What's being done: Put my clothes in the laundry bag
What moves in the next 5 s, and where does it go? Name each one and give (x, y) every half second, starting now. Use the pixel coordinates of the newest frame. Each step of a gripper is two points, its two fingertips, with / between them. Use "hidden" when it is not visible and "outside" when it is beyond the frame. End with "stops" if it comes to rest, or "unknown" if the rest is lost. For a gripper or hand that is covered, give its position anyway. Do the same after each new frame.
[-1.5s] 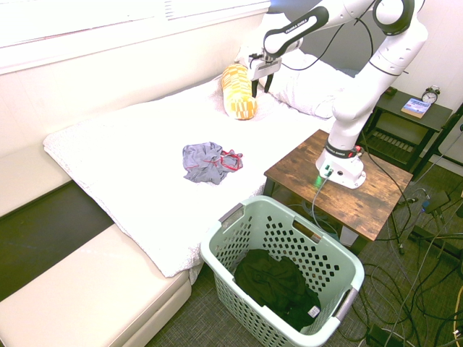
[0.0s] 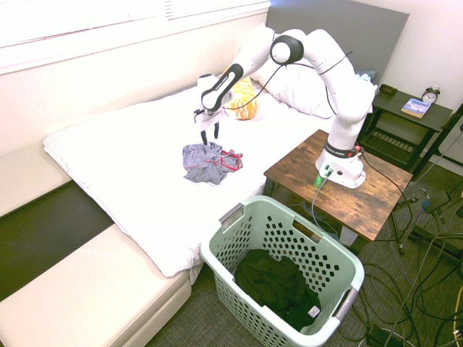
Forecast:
gray shirt with red trim: (210, 162) (210, 162) (210, 162) (210, 162) (210, 163) (210, 162) (208, 159) (200, 144) (201, 142) (257, 174) (287, 197)
robot gripper: (205, 145)/(216, 138) (205, 157)/(216, 151) (205, 170)/(216, 163) (205, 172)/(216, 166) (207, 171)/(214, 167) (207, 166)/(211, 164) (199, 149)/(203, 147) (189, 119)/(192, 116) (205, 106)/(207, 103) (273, 135)/(273, 131) (302, 154)/(301, 150)

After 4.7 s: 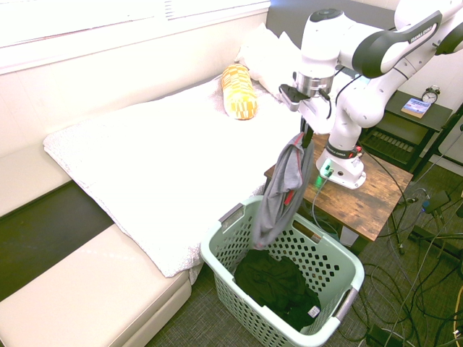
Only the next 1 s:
gray shirt with red trim: (284, 189) (288, 205) (264, 242)
robot gripper: (305, 148)/(304, 144) (300, 159)/(298, 154) (300, 162)/(297, 155)

